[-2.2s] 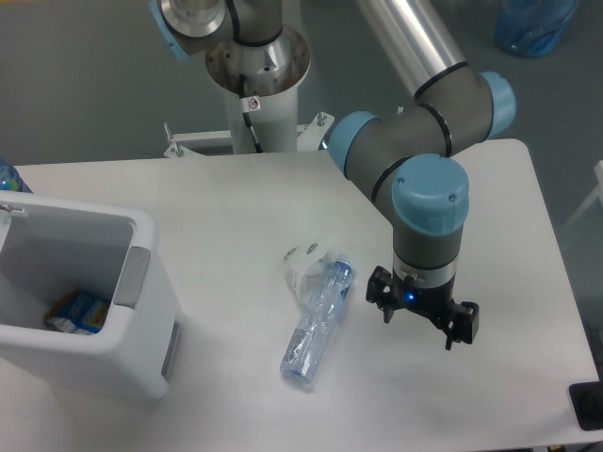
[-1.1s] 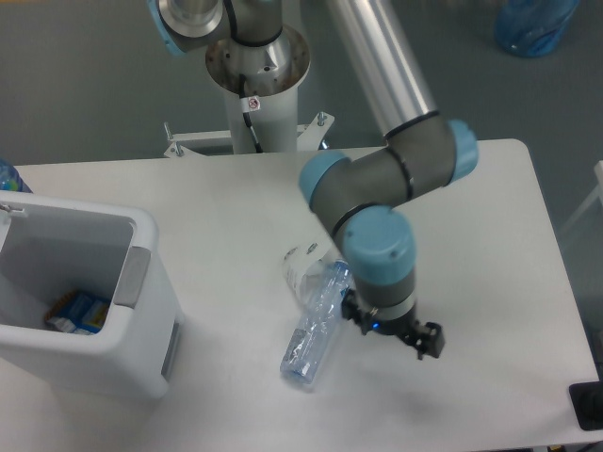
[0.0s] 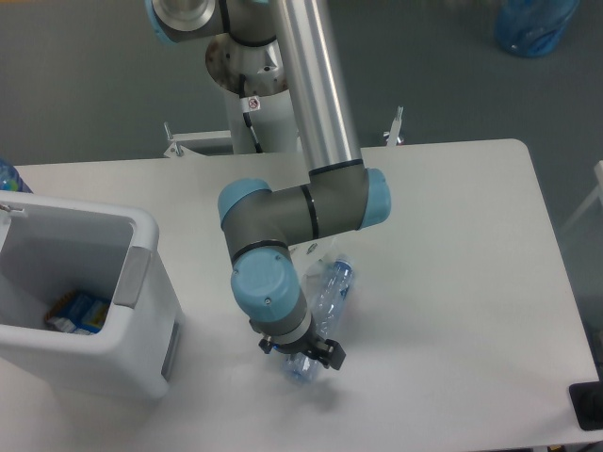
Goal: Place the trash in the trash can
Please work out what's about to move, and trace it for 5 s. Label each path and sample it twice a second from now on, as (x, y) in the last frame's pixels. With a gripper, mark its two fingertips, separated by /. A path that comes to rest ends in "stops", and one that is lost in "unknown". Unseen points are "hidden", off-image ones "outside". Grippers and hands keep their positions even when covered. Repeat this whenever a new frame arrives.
clear plastic bottle: (318, 322) (318, 322) (318, 323) (319, 327) (316, 342) (286, 366) (228, 341) (122, 297) (51, 278) (52, 286) (67, 299)
gripper: (332, 364)/(286, 343) (323, 369)/(278, 349) (321, 379)/(283, 363) (318, 381)/(286, 368) (324, 401)/(288, 388) (287, 429)/(242, 415) (237, 406)/(181, 378) (120, 343)/(67, 291) (17, 322)/outside (0, 293)/outside (23, 307)/outside

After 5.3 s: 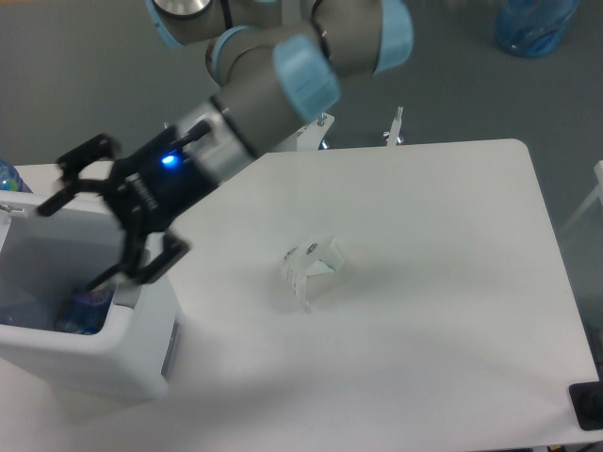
crumpled white wrapper: (312, 269) (312, 269) (312, 269) (312, 269) (312, 269) (312, 269) (312, 269) (313, 268) (316, 260) (294, 252) (244, 252)
gripper: (87, 290)/(42, 221) (223, 251)/(164, 201) (263, 260)/(207, 227) (281, 251)/(232, 225) (306, 253)/(261, 229) (326, 269)/(283, 245) (319, 280)/(279, 255) (297, 275)/(284, 266) (291, 261)/(291, 261) (269, 262)/(269, 262) (221, 257)/(221, 257)

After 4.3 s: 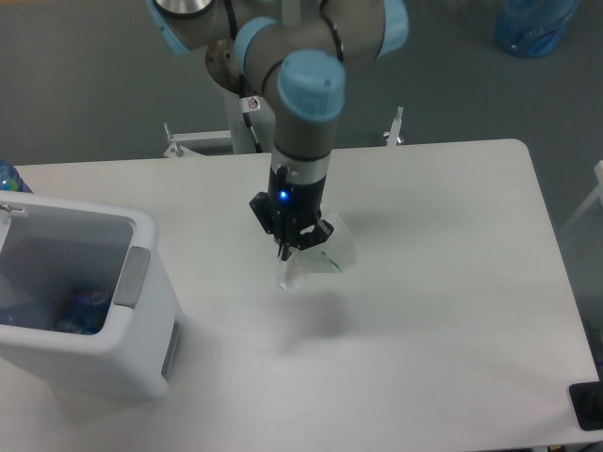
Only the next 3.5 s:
crumpled white wrapper: (317, 252) (266, 252) (216, 252) (131, 251) (85, 275) hidden hidden hidden
gripper: (288, 252)/(288, 252) (244, 259)/(244, 259) (188, 248)/(188, 248) (85, 240)/(85, 240) (41, 255)/(19, 238) (72, 271)/(7, 218) (254, 288)/(182, 257) (378, 276)/(314, 253)

